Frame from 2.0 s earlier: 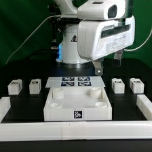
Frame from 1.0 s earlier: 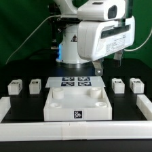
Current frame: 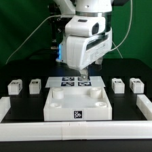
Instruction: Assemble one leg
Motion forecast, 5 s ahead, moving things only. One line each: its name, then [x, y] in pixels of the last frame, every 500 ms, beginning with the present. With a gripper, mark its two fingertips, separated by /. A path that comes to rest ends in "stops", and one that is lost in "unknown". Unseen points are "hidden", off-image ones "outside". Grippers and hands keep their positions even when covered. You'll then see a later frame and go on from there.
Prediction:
white square tabletop: [78, 104] [78, 104] [78, 104] [78, 104] [78, 104] [78, 104] [79, 104] [82, 105] [95, 108] [110, 111] [113, 112]
gripper: [86, 79]/[96, 71] [85, 81]/[91, 73] [84, 88]/[84, 80] [81, 89]/[82, 80] [80, 97]/[79, 87] [79, 96]/[79, 90] [79, 93]/[79, 92] [79, 94]/[79, 92] [96, 97]/[96, 96] [110, 100]/[110, 99] [109, 102]/[108, 98]

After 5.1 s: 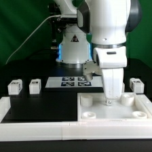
gripper: [109, 103]/[108, 98] [108, 95]/[106, 86] [105, 86]/[107, 78] [104, 85]/[107, 78] [101, 85]/[116, 79] [112, 82]/[133, 79] [128, 84]/[148, 81] [130, 84]/[151, 81] [128, 83]/[148, 81] [128, 84]/[148, 83] [132, 84]/[151, 83]

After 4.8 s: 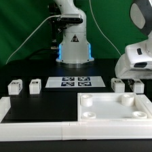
white table leg with markers: [137, 85] [137, 85] [137, 85] [137, 85] [138, 85] [137, 85] [132, 67] [133, 60] [132, 59] [131, 57] [137, 56]
gripper: [133, 84]/outside [129, 82]/[148, 82] [129, 85]/[148, 85] [129, 87]/[147, 87] [134, 87]/[142, 87] [133, 87]/[141, 87] [128, 72]/[137, 72] [128, 62]/[138, 62] [131, 64]/[141, 63] [120, 59]/[129, 58] [130, 57]/[141, 55]

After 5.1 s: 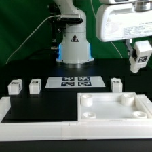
white table leg with markers: [141, 56] [142, 58] [141, 64] [138, 70] [137, 74] [135, 84] [142, 88] [143, 91] [143, 94] [144, 96] [144, 96]
gripper: [133, 56]/[145, 55] [136, 58]/[148, 57] [136, 62]/[148, 60] [132, 69]/[144, 67] [130, 69]/[142, 68] [128, 81]/[140, 80] [135, 86]/[148, 85] [136, 92]/[147, 91] [135, 92]/[147, 91] [138, 92]/[150, 91] [138, 92]/[150, 90]

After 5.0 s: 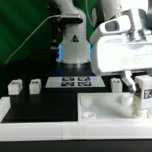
white table leg with markers: [144, 96] [143, 94] [142, 97] [140, 99] [140, 100] stops
gripper: [138, 92]/[150, 90] [137, 91]/[148, 90] [136, 93]/[148, 92] [134, 97]/[146, 95] [135, 97]/[147, 96] [129, 96]/outside [126, 88]/outside [126, 86]/outside [124, 87]/[150, 82] [126, 86]/outside [123, 91]/[150, 84]

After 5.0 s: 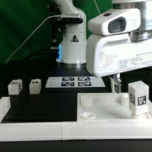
white table leg with markers: [139, 101] [139, 101] [139, 101] [142, 101] stops
gripper: [123, 91]/[150, 84] [124, 95]/[150, 88] [133, 92]/[146, 89] [133, 92]/[148, 90] [134, 89]/[148, 91] [137, 88]/[146, 92] [135, 88]/[149, 94] [128, 90]/outside [128, 93]/outside [128, 95]/outside [135, 93]/[147, 90]

